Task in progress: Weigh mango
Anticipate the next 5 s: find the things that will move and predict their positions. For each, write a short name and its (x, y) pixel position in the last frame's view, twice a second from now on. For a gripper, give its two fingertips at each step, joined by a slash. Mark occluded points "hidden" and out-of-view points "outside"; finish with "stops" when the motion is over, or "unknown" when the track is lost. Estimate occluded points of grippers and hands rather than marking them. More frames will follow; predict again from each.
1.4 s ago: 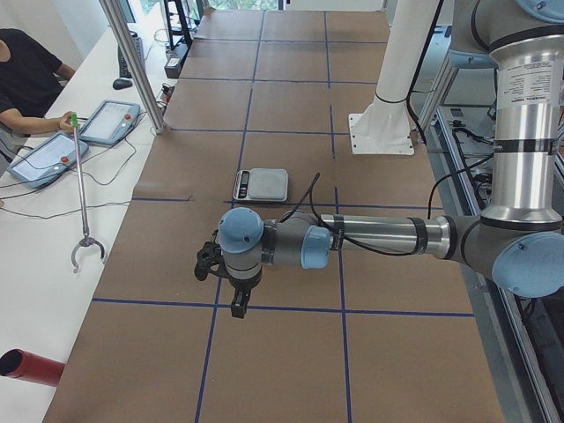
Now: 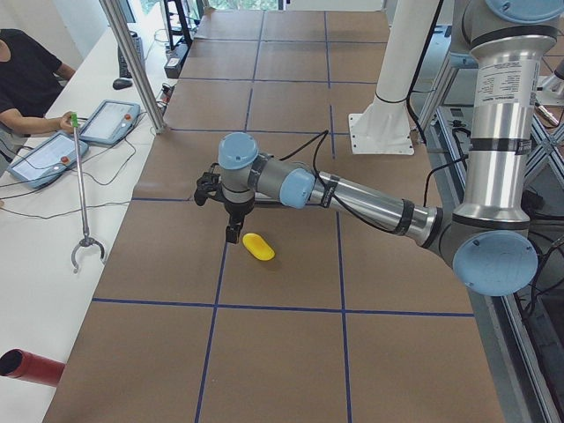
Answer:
yellow mango: (258, 247) (258, 247) (258, 247) (258, 247) (258, 247) (259, 247) (259, 247) (253, 218) (247, 188) (241, 158) (253, 158)
black robot gripper: (231, 243)/(234, 235) (234, 230)/(237, 222) (240, 240)/(242, 231) (245, 250)/(248, 240) (248, 256)/(251, 244) (251, 257)/(254, 245) (254, 257)/(256, 245) (250, 228)/(251, 217) (244, 197)/(246, 187) (239, 166)/(241, 158) (252, 167)/(253, 158)

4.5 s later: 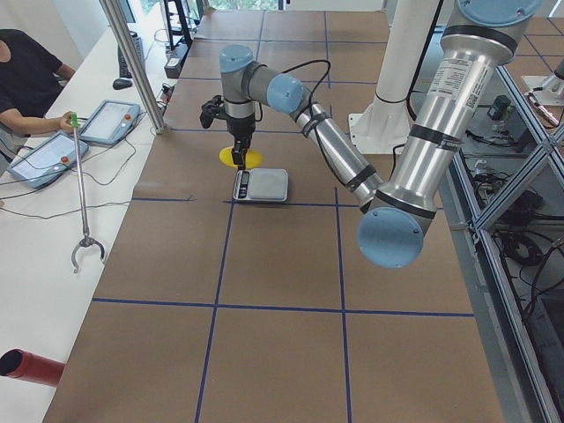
yellow mango: (241, 158) (252, 158) (262, 162) (266, 175) stops
black robot gripper: (239, 166)/(241, 158) (251, 167)/(253, 158) (262, 171)/(263, 162) (265, 183)/(266, 174) (255, 173)/(257, 164) (245, 164)/(247, 155) (237, 168)/(240, 160) (236, 226)/(239, 217) (236, 284)/(239, 274) (237, 323)/(240, 313) (241, 323)/(244, 313)

